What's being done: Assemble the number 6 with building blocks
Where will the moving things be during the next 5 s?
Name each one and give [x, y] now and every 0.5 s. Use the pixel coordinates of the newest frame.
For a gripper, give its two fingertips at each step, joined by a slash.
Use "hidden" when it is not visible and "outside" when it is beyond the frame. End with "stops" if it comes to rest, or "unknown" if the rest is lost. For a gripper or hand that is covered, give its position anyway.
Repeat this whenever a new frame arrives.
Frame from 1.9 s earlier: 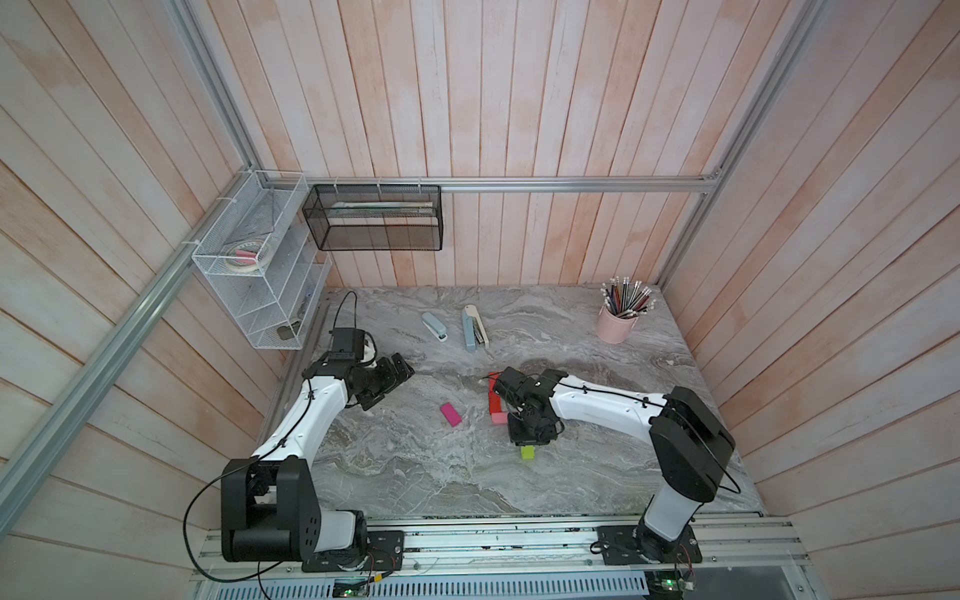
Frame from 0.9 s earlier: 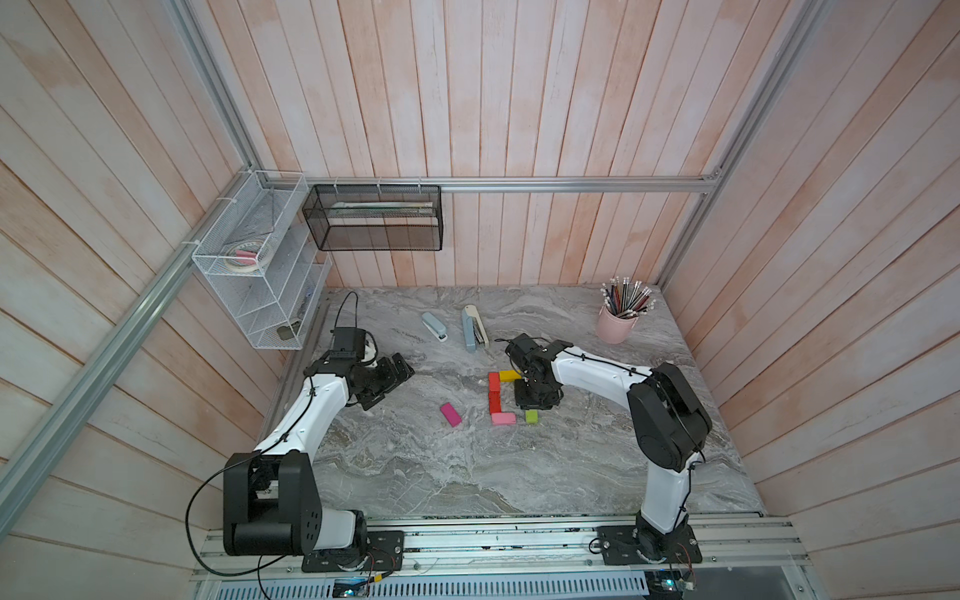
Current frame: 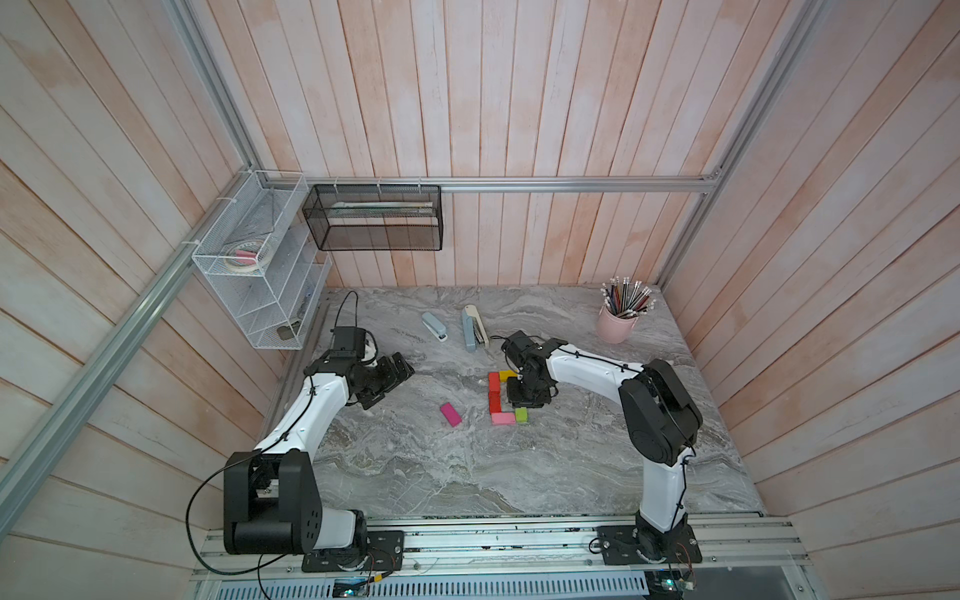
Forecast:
robot's right gripper: [514, 406]/[525, 406] [512, 408]/[523, 408] [510, 409]/[524, 409] [509, 406]/[525, 407] [491, 372]/[515, 372] [446, 375]/[477, 383] [445, 390]/[473, 407] [444, 399]/[469, 417] [441, 402]/[464, 420] stops

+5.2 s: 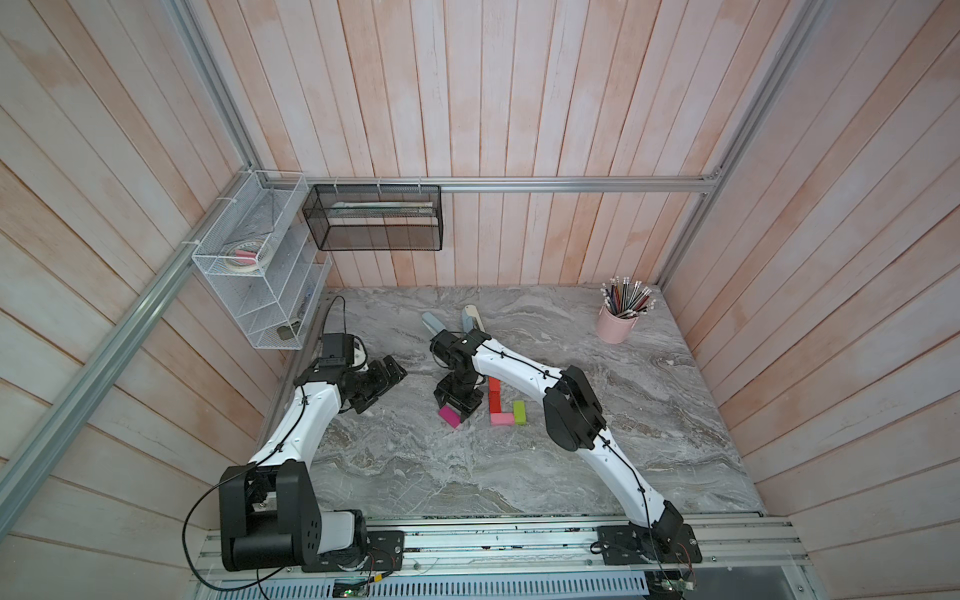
magenta block: [450, 415] [453, 405] [466, 390] [491, 390] [514, 391] stops
robot's right gripper: [442, 408]/[460, 422] [444, 399]/[464, 408] [453, 385]/[476, 387] [492, 390]/[515, 391] [503, 387]/[526, 389] [504, 386]/[527, 388] [505, 389]/[528, 391] stops

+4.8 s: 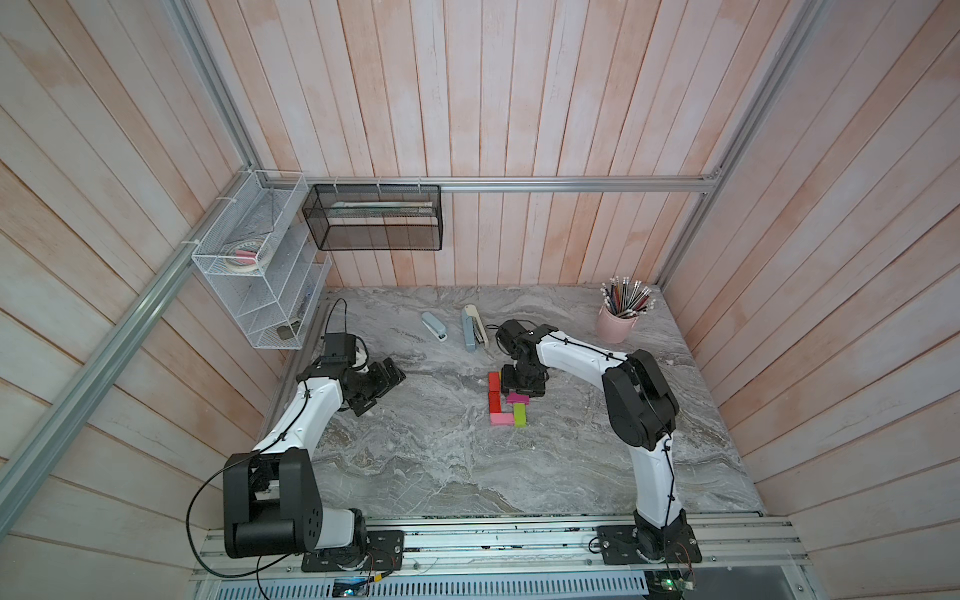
robot's right gripper: [506, 394]/[528, 396] [503, 395]/[529, 397] [507, 382]/[533, 388] [507, 387]/[536, 398] [503, 387]/[530, 400] [501, 383]/[527, 396] [499, 381]/[524, 395] [499, 381]/[525, 395] [500, 386]/[525, 400] [501, 386]/[526, 400] [520, 368]/[547, 383]

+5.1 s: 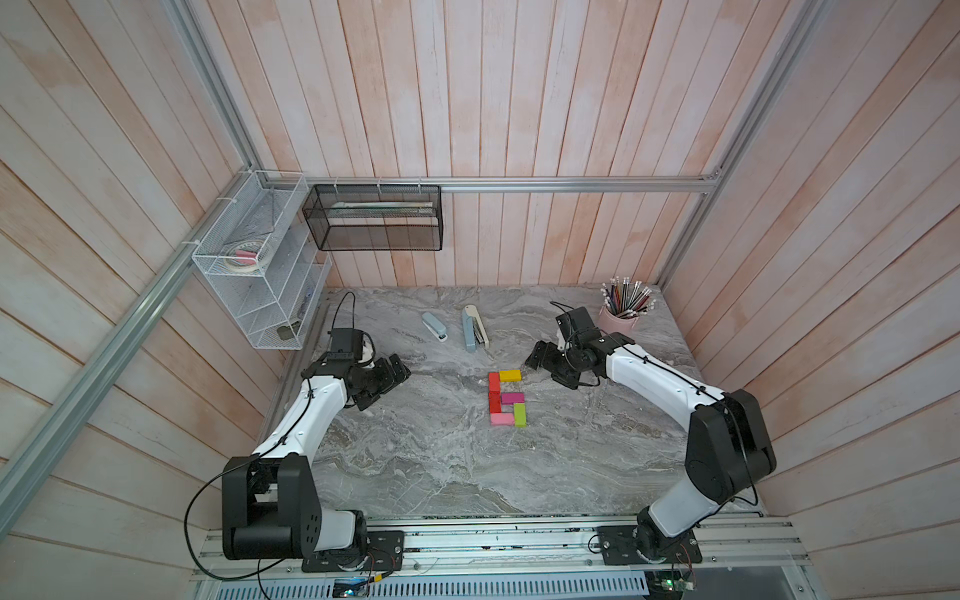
robot's left gripper: [381, 394]/[410, 373] [392, 389]/[420, 369] [436, 392]/[458, 369] [462, 403]/[483, 379] [478, 398]/[499, 375] [485, 396]/[506, 374] [488, 397]/[509, 375] [490, 399]/[511, 376] [468, 391]/[492, 371] [365, 360]/[402, 350] [344, 374]/[382, 368]
robot's right gripper: [526, 363]/[552, 378] [535, 364]/[562, 377] [546, 368]/[573, 383] [554, 367]/[580, 383] [558, 368]/[584, 384] [559, 371]/[586, 388] [560, 371]/[586, 388] [559, 370]/[585, 387] [563, 365]/[590, 381] [622, 347]/[660, 361] [620, 371]/[659, 380]

